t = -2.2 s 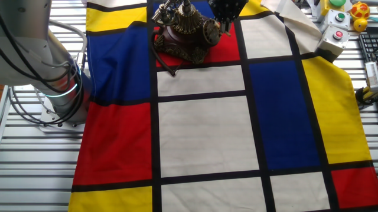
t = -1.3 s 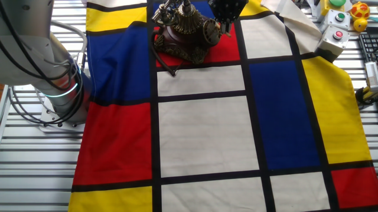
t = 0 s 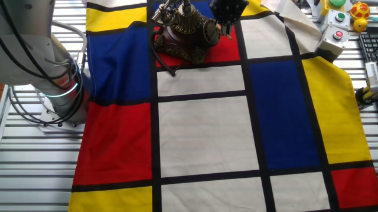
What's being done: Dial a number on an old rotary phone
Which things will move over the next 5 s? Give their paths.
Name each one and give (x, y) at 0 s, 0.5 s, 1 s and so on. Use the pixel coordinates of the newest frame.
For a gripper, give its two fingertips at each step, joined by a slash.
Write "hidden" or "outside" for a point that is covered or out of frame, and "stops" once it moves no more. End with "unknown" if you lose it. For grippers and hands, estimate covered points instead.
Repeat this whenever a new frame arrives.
wooden stick: (224, 32) (224, 33) (224, 34) (225, 35) (225, 36) (226, 37) (228, 38) (230, 40) (233, 47) (236, 61) (235, 76)
gripper: (226, 36)/(227, 36) (226, 38)/(228, 37) (227, 39)/(228, 38) (227, 40)/(229, 40) (228, 42)/(229, 41) (228, 42)/(230, 42) (229, 41)/(231, 41) (231, 44)/(233, 44) (233, 56)/(235, 56) (236, 69)/(238, 69) (232, 81)/(235, 82)

